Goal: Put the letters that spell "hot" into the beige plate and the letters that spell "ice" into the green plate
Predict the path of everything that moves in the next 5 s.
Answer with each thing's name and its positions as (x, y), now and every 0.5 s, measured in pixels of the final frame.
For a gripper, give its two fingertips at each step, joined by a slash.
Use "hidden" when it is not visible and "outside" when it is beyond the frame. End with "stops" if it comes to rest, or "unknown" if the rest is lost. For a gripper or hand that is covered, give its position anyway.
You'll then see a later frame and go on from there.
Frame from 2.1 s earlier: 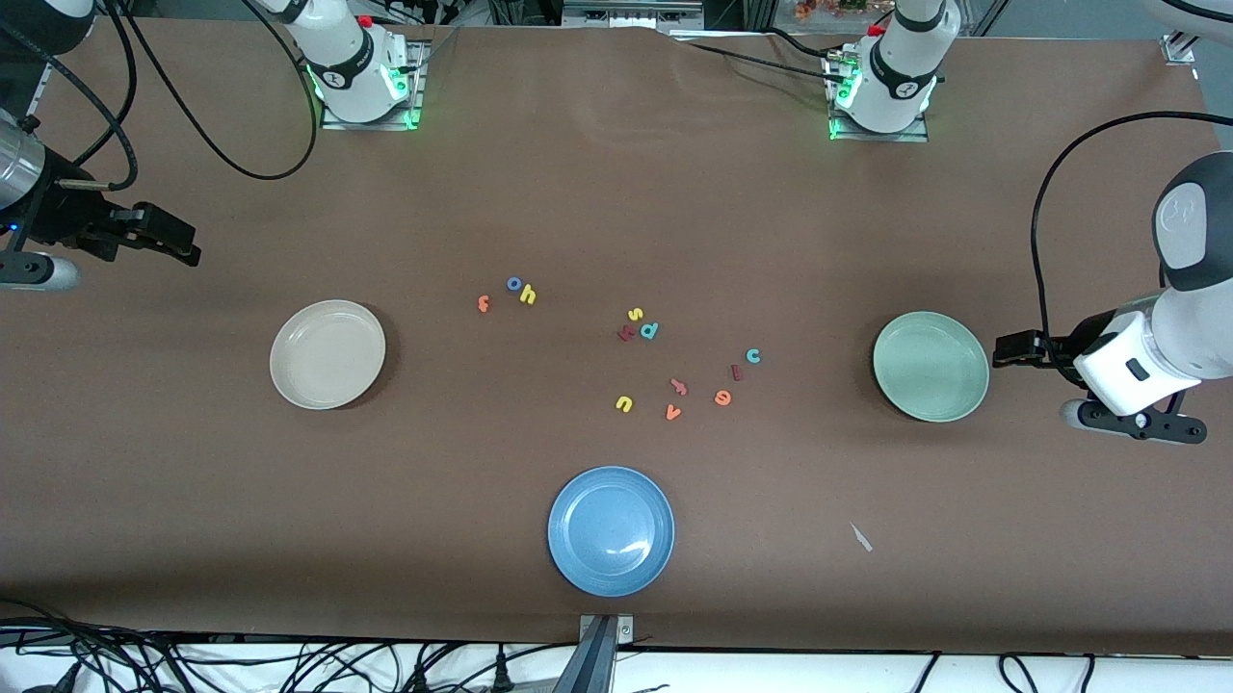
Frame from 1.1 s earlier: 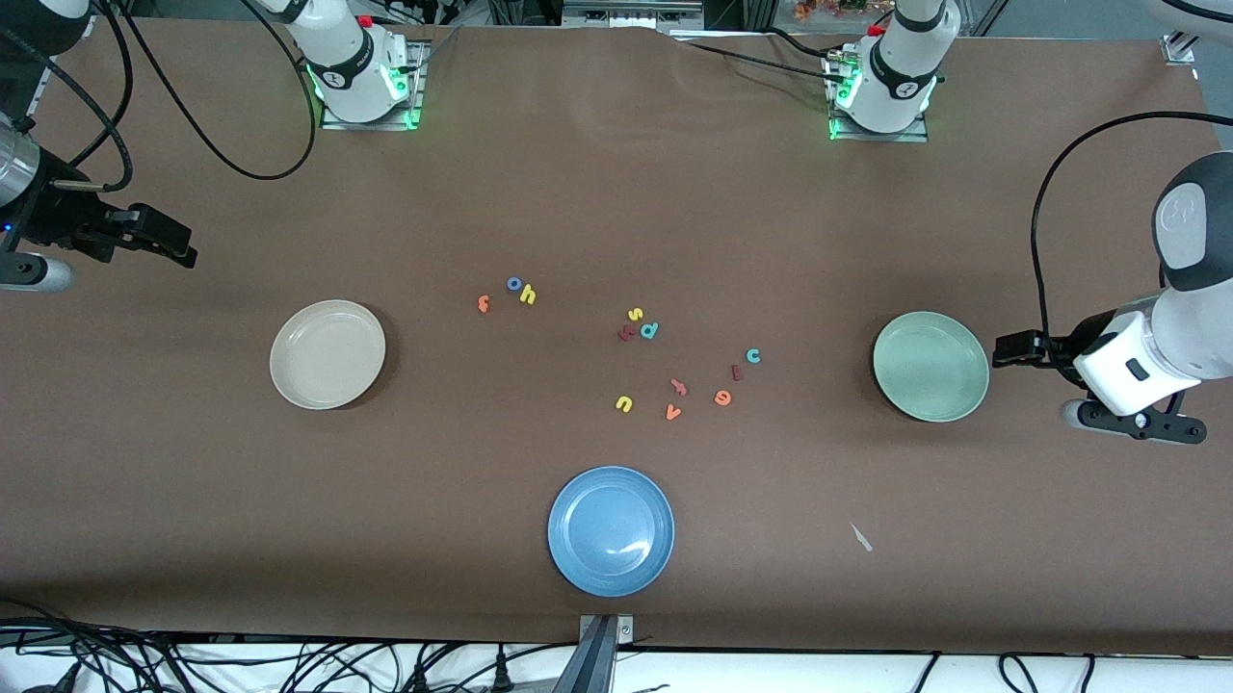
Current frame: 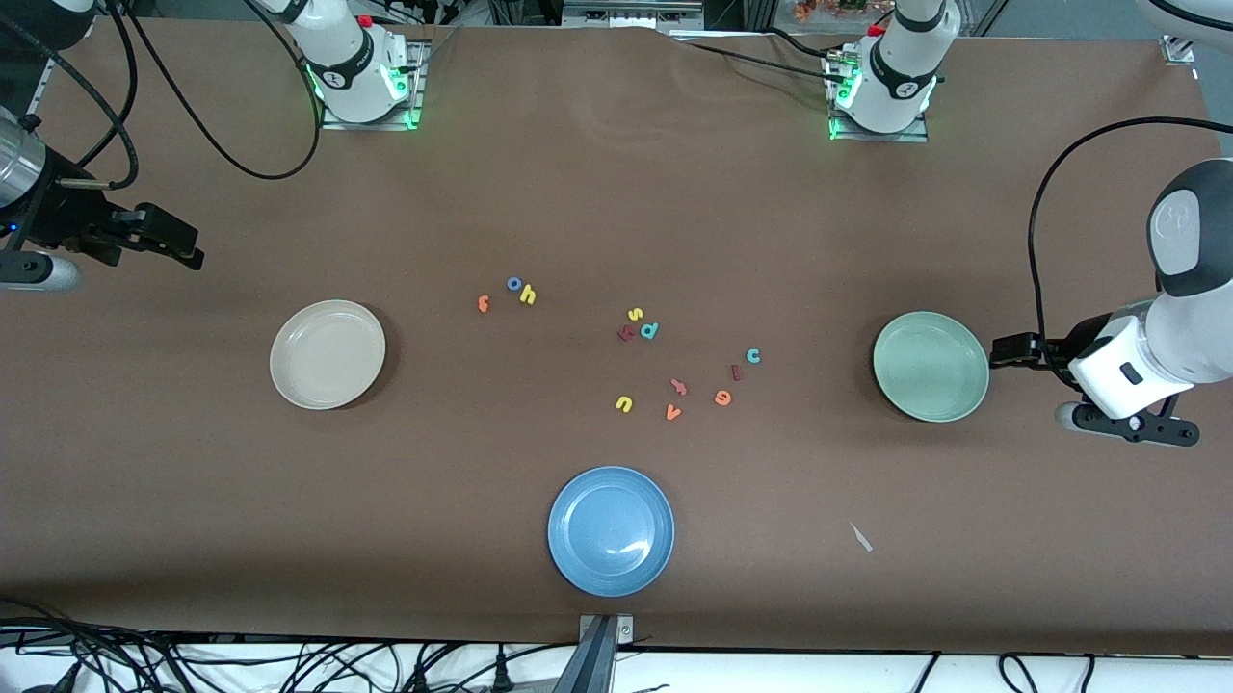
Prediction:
robot's left gripper: (994, 361)/(1061, 372) (994, 361)/(1061, 372) (994, 361)/(1061, 372) (995, 361)/(1063, 372) (996, 357)/(1063, 367) (996, 353)/(1062, 363) (1000, 352)/(1068, 363) (998, 352)/(1067, 363) (997, 352)/(1065, 363) (996, 353)/(1064, 361) (956, 354)/(1020, 351)

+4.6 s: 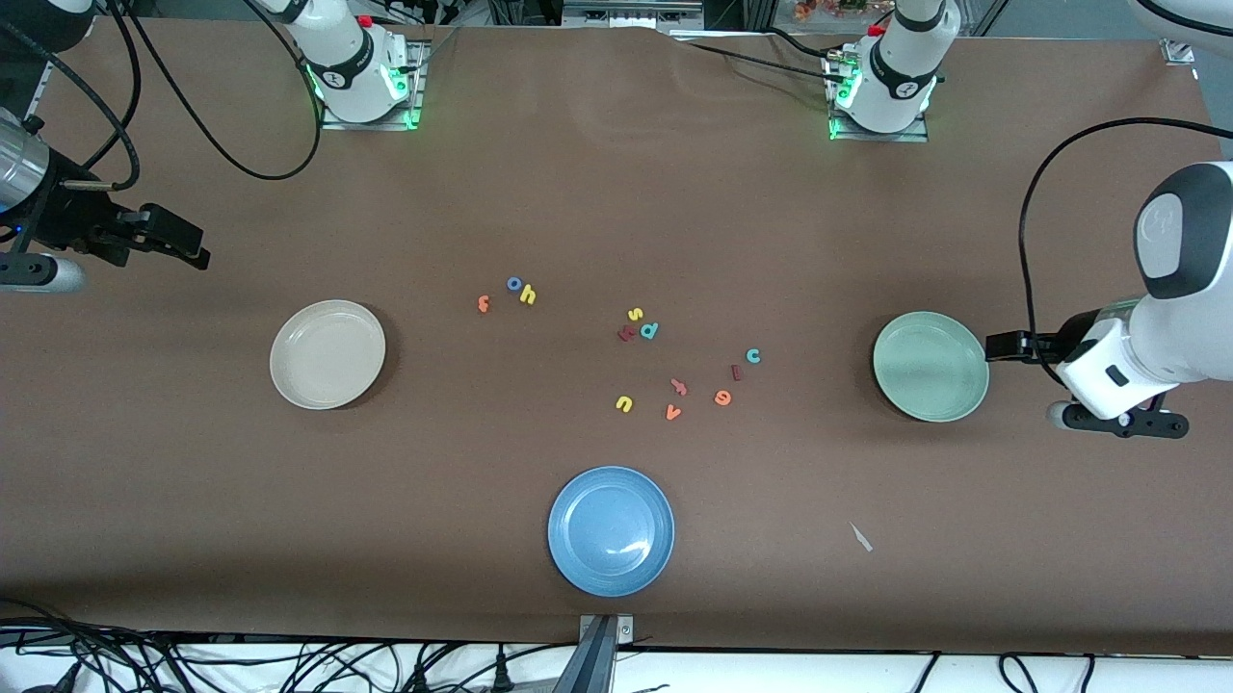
robot's left gripper: (989, 353)/(1056, 359) (942, 354)/(1005, 348) (890, 350)/(951, 335) (842, 347)/(896, 321) (802, 360)/(845, 332) (759, 365)/(796, 338) (747, 357)/(776, 337) (741, 365)/(769, 346) (738, 361)/(761, 345) stops
robot's right gripper: (129, 259)/(203, 262) (144, 265)/(219, 265) (122, 268)/(198, 270) (116, 266)/(193, 270) (79, 259)/(157, 267) (154, 266)/(223, 268) (215, 294)/(276, 294) (328, 343)/(387, 341) (429, 347)/(482, 351) (450, 332)/(499, 335) (464, 316)/(512, 319)

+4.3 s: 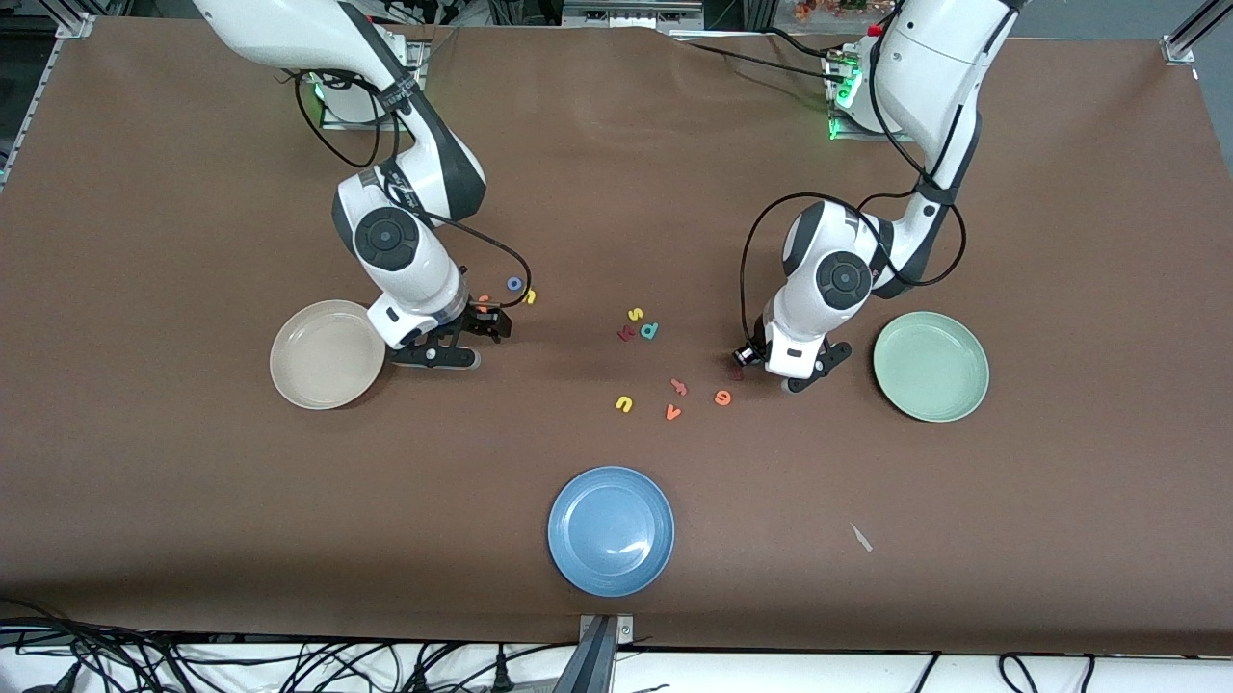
robot's left gripper: (739, 359)/(759, 346) (744, 357)/(755, 349) (744, 357)/(756, 349) (747, 358)/(757, 351) (802, 363)/(813, 356) (901, 353)/(915, 349) (925, 346)/(943, 342) (917, 364)/(967, 352) (930, 377)/(983, 364) (878, 378)/(929, 358) (811, 391)/(856, 362)
robot's right gripper: (443, 334)/(495, 337) (454, 322)/(501, 325) (464, 311)/(511, 313) (460, 305)/(505, 308) (469, 308)/(495, 309) (467, 314)/(476, 313) (381, 320)/(391, 318) (311, 329)/(322, 327) (324, 327)/(357, 323) (419, 298)/(456, 301) (494, 282)/(529, 289)

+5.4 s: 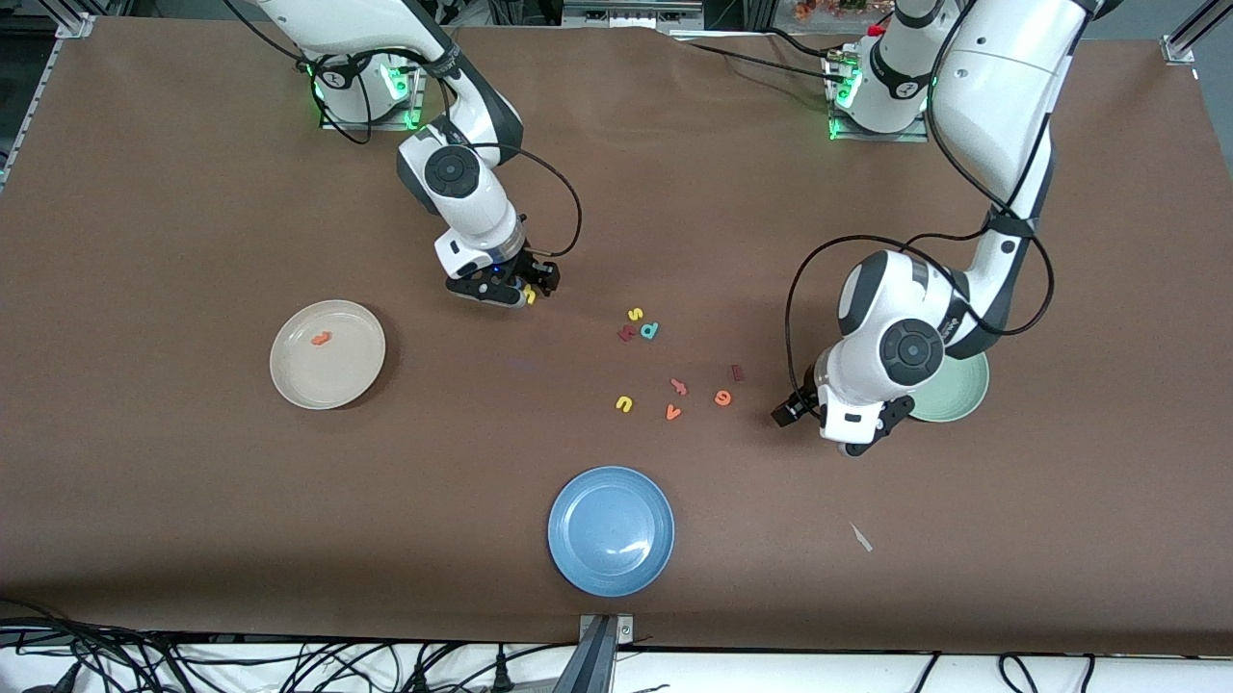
yellow letter h: (528, 295) (528, 295) (527, 296) (525, 297) (524, 298) hidden hidden hidden hidden (353, 329) (353, 329)
robot's left gripper: (779, 411)/(819, 379) (751, 420)/(785, 386) (726, 400)/(760, 369) (717, 378)/(755, 355) (719, 373)/(753, 354) (722, 366)/(745, 353) (727, 364)/(741, 356) (730, 362)/(739, 357) (729, 363)/(739, 357) (740, 374)/(756, 366) (739, 373)/(754, 367)
robot's right gripper: (513, 285)/(546, 292) (516, 291)/(547, 298) (519, 294)/(545, 299) (514, 299)/(537, 303) (520, 301)/(534, 303) (510, 309)/(515, 310) (396, 321)/(402, 321) (330, 328)/(342, 327) (345, 321)/(381, 320) (455, 290)/(489, 296) (498, 284)/(530, 292)

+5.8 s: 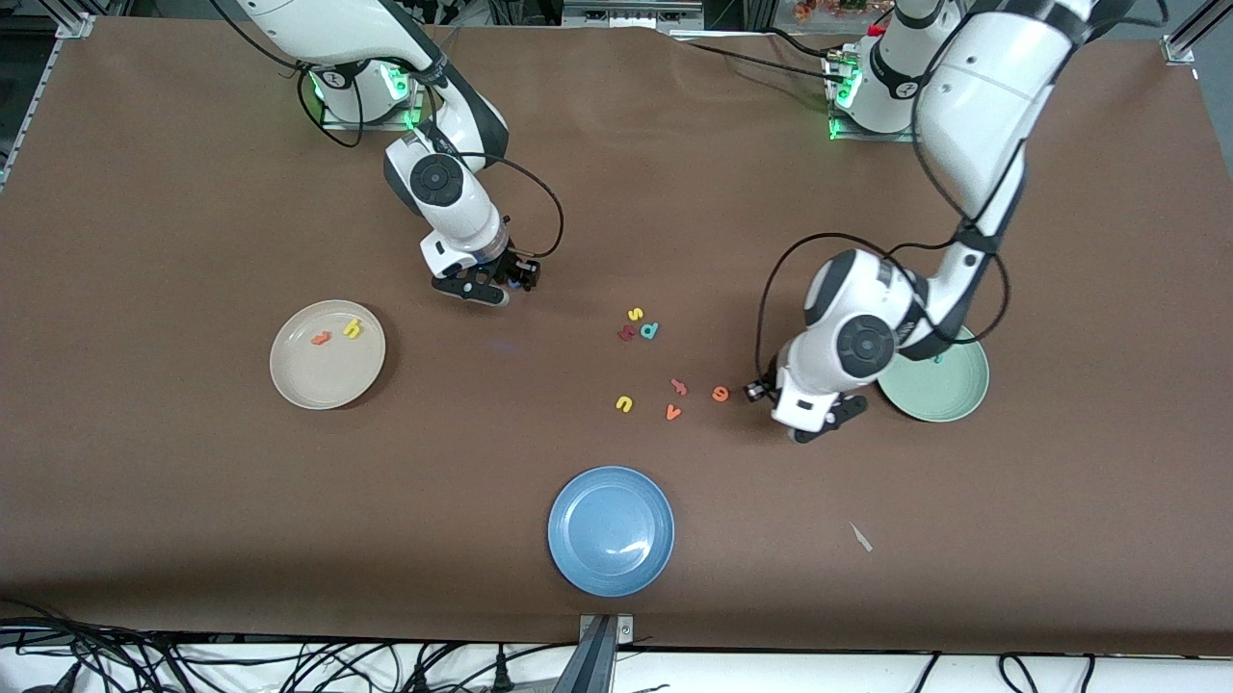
orange letter e: (721, 395) (721, 395) (721, 395) (721, 395) (721, 395) (721, 395) (720, 395) (719, 395) hidden hidden (907, 350)
robot's left gripper: (763, 383)/(766, 382) (889, 346)/(893, 345) (919, 335)/(924, 334) (884, 363)/(926, 348) (785, 410)/(821, 374) (724, 412)/(751, 372) (720, 404)/(739, 373) (712, 405)/(729, 374) (714, 399)/(722, 383) (748, 416)/(755, 404) (870, 365)/(883, 357)
robot's right gripper: (500, 280)/(527, 286) (508, 283)/(521, 286) (496, 286)/(509, 288) (381, 312)/(395, 311) (313, 343)/(328, 340) (294, 370)/(327, 366) (250, 346)/(305, 343) (199, 309)/(262, 306) (198, 285)/(265, 281) (160, 267)/(231, 264) (143, 266)/(215, 264)

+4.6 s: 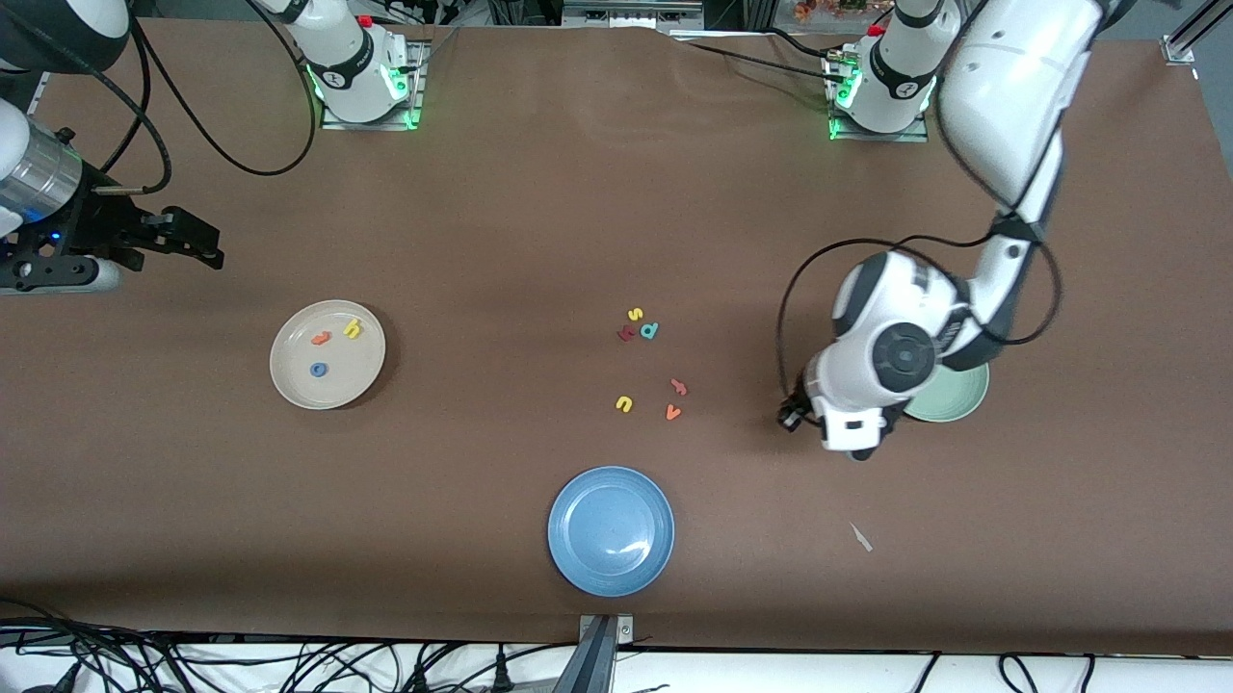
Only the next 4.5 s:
robot's left gripper: (783, 405)/(792, 394) (895, 357)/(908, 350) (911, 368)/(937, 357) (967, 368)/(1026, 351) (1017, 342)/(1087, 332) (1037, 323)/(1113, 322) (1051, 316)/(1125, 319) stops
robot's right gripper: (145, 264)/(218, 262) (144, 266)/(216, 264) (128, 263)/(204, 262) stops

